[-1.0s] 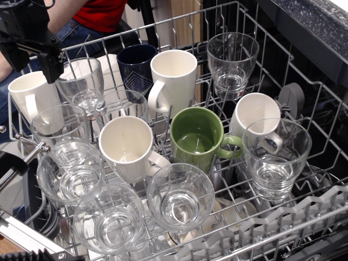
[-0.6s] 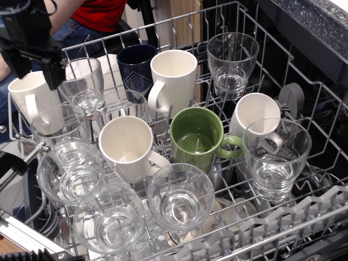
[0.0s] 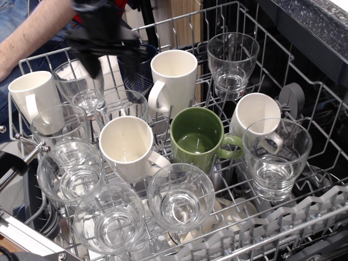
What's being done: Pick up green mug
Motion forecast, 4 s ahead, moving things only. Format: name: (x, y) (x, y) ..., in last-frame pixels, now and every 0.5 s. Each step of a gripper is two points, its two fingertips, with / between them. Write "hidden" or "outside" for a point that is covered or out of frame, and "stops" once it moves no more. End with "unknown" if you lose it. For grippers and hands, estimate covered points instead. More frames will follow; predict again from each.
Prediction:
green mug: (199, 141) (199, 141) (199, 141) (199, 141) (199, 141) (199, 141) (194, 139) (193, 119) (198, 89)
black robot gripper: (94, 77)/(132, 78) (134, 100)/(173, 102) (151, 111)/(188, 115) (158, 122)/(194, 126) (160, 132)/(189, 136) (164, 142)/(179, 144) (160, 140)/(173, 140) (156, 114)/(169, 113) (155, 80)/(169, 77)

